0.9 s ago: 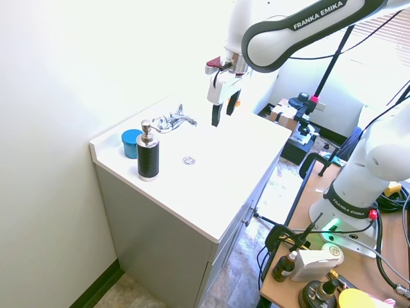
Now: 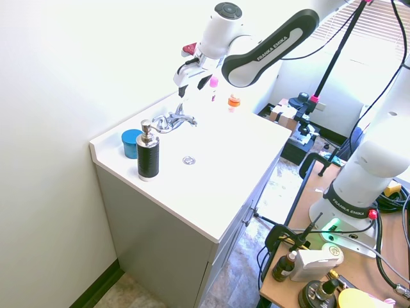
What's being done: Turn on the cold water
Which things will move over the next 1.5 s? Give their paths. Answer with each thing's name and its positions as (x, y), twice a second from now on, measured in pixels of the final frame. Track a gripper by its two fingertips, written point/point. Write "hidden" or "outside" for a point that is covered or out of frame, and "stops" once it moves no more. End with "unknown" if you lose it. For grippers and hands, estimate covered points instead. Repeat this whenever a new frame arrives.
white gripper with black fingers: (181, 97)/(199, 89) (181, 98)/(198, 90) (184, 103)/(201, 95) (189, 107)/(206, 101)

